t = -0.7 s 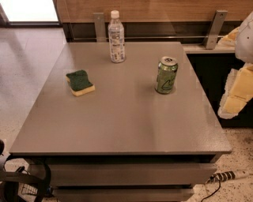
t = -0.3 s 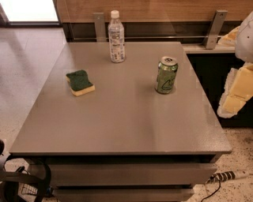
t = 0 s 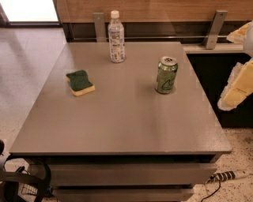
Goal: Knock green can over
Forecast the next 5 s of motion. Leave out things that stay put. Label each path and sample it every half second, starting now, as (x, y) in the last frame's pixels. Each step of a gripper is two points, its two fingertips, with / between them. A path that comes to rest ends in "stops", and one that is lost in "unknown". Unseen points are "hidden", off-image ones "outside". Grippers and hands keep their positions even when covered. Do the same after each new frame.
robot gripper: (223, 107)/(228, 38) (212, 104)/(230, 49) (200, 95)/(226, 50) (189, 87)/(220, 48) (184, 85)/(215, 47) (178, 85)/(209, 49) (161, 86)/(192, 56) (154, 86)/(179, 62) (155, 79)/(172, 63) (155, 77)/(168, 65) (155, 75)/(167, 62)

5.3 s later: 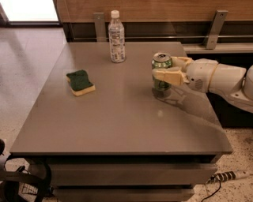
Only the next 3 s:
green can: (162, 72) (169, 68) (172, 68) (168, 74) (162, 80) (156, 83) (155, 83)
robot gripper: (154, 73)/(166, 59) (159, 71)/(170, 55) (161, 73)/(169, 56) (157, 81)/(164, 63) (151, 88)/(157, 70) (146, 92)/(151, 75) (145, 92)/(150, 74)

